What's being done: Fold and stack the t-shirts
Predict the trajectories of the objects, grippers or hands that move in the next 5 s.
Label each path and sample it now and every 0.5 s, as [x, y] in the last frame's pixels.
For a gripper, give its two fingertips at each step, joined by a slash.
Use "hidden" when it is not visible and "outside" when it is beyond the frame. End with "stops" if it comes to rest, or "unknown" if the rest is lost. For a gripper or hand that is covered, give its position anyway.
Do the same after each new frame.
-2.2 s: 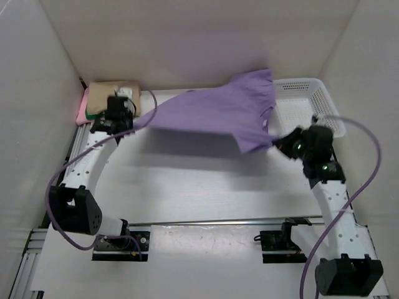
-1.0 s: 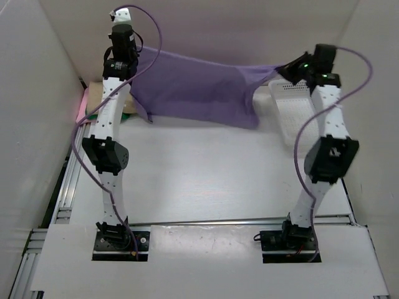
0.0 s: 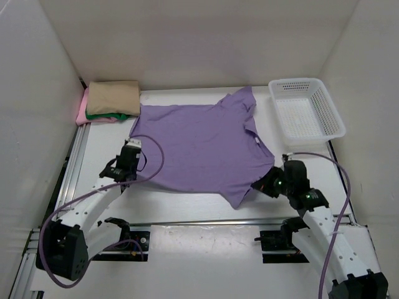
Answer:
purple t-shirt: [204, 148] [202, 152] [199, 156] [202, 138] [213, 85] [214, 122] [207, 152] [205, 149] [206, 127] [206, 139] [202, 164]
robot's left gripper: [123, 173]/[123, 173] [119, 194]/[119, 194] [116, 204]/[116, 204] [125, 180]/[125, 180] [126, 59]/[126, 59] [132, 130]/[132, 130] [122, 187]/[122, 187] [122, 188]/[122, 188] [111, 98]/[111, 98] [108, 140]/[108, 140] [115, 190]/[115, 190]
robot's right gripper: [252, 185]/[252, 185] [254, 191]/[254, 191] [257, 199]/[257, 199] [263, 174]/[263, 174] [304, 61]/[304, 61] [272, 150]/[272, 150] [260, 192]/[260, 192] [260, 180]/[260, 180] [280, 118]/[280, 118] [282, 152]/[282, 152] [271, 190]/[271, 190]

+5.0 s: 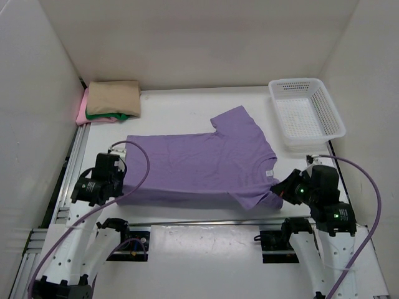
purple t-shirt: [202, 164] [202, 167] [202, 164] [203, 89] [206, 112] [207, 141] [204, 150] [202, 149] [201, 146] [201, 144] [201, 142]
robot's left gripper: [115, 189]/[115, 189] [116, 202]/[116, 202] [122, 185]/[122, 185] [119, 48]/[119, 48] [125, 100]/[125, 100] [125, 172]/[125, 172] [119, 189]/[119, 189] [120, 188]/[120, 188] [125, 164]/[125, 164] [123, 156]/[127, 157] [101, 158]/[120, 159]
robot's right gripper: [272, 187]/[272, 187] [268, 198]/[268, 198] [268, 173]/[268, 173] [288, 51]/[288, 51] [277, 105]/[277, 105] [261, 182]/[261, 182] [265, 190]/[265, 190] [265, 178]/[265, 178] [262, 152]/[262, 152] [259, 144]/[262, 145] [262, 148]/[273, 153]

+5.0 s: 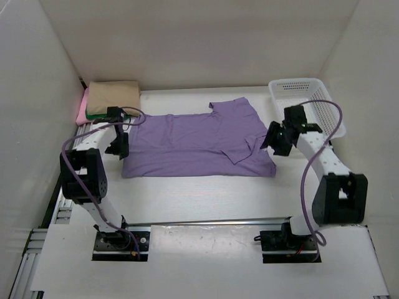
purple t-shirt: [201, 142] [201, 142] [201, 145] [200, 164] [198, 180] stops
robot's left gripper: [101, 158]/[120, 159] [110, 173]/[128, 173] [127, 171]/[127, 171] [113, 193]/[113, 193] [83, 184]/[100, 186] [212, 167]/[221, 179] [234, 193]/[239, 205] [236, 197]/[238, 202] [236, 198]/[236, 198] [221, 171]/[221, 171] [220, 174]/[220, 174]
robot's right gripper: [262, 148]/[273, 153] [262, 171]/[273, 180] [269, 172]/[269, 172] [274, 192]/[274, 192] [269, 204]/[275, 214] [280, 203]/[280, 203] [274, 200]/[274, 200] [272, 202]/[272, 202] [272, 202]/[272, 202] [272, 201]/[272, 201] [271, 195]/[273, 198]

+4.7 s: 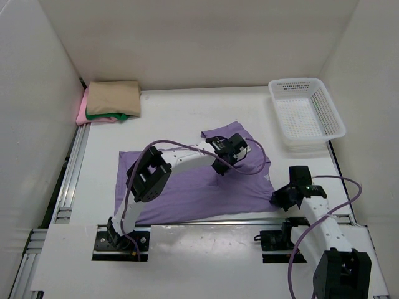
robot's left gripper: [219, 171]/[219, 171] [223, 179]/[223, 179] [228, 192]/[229, 193] [227, 193]/[228, 194] [227, 193]/[228, 194] [226, 190]/[226, 190] [220, 173]/[220, 173] [217, 170]/[218, 171] [207, 159]/[216, 168] [131, 141]/[148, 144] [108, 182]/[123, 183]
robot's right gripper: [272, 201]/[272, 201] [273, 166]/[278, 171] [258, 155]/[264, 159] [246, 158]/[254, 160] [246, 168]/[252, 169] [252, 166]/[252, 166] [260, 167]/[260, 167] [258, 160]/[258, 160] [258, 153]/[263, 155] [266, 180]/[266, 180] [268, 204]/[268, 204]

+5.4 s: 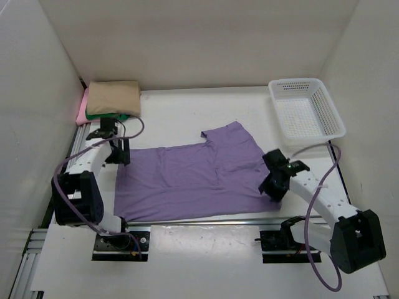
purple t-shirt: [198, 178] [198, 178] [198, 178] [198, 178] [198, 179] [198, 186] stops
robot's left gripper: [105, 165]/[123, 164] [105, 150]/[121, 147] [110, 152]/[125, 148] [121, 153]/[121, 153] [116, 151]/[116, 151] [116, 171]/[116, 171] [113, 168]/[113, 168] [119, 187]/[119, 187] [113, 183]/[114, 183] [107, 185]/[113, 183] [129, 186]/[135, 187]
robot's right gripper: [263, 193]/[271, 199] [230, 102]/[242, 107] [233, 116]/[244, 121] [234, 124]/[234, 124] [245, 133]/[245, 133] [261, 165]/[261, 165] [270, 170]/[270, 170] [270, 177]/[270, 177] [272, 177]/[272, 177] [270, 181]/[270, 181] [270, 182]/[270, 182]

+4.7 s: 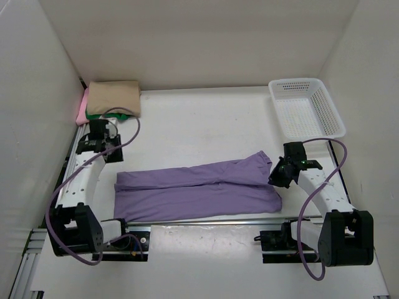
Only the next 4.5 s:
robot's left gripper: [113, 160]/[121, 159] [127, 188]/[135, 190] [130, 174]/[143, 179] [194, 169]/[204, 179] [226, 167]/[234, 175] [232, 169]/[235, 171] [234, 171]/[234, 171] [229, 177]/[229, 177] [227, 186]/[227, 186] [226, 188]/[226, 188]
robot's right gripper: [270, 182]/[270, 182] [270, 182]/[270, 182] [270, 183]/[270, 183] [270, 181]/[277, 185] [262, 175]/[269, 179] [263, 178]/[264, 179] [261, 179]/[262, 180] [261, 180]/[261, 180] [260, 194]/[260, 194] [258, 204]/[260, 205]

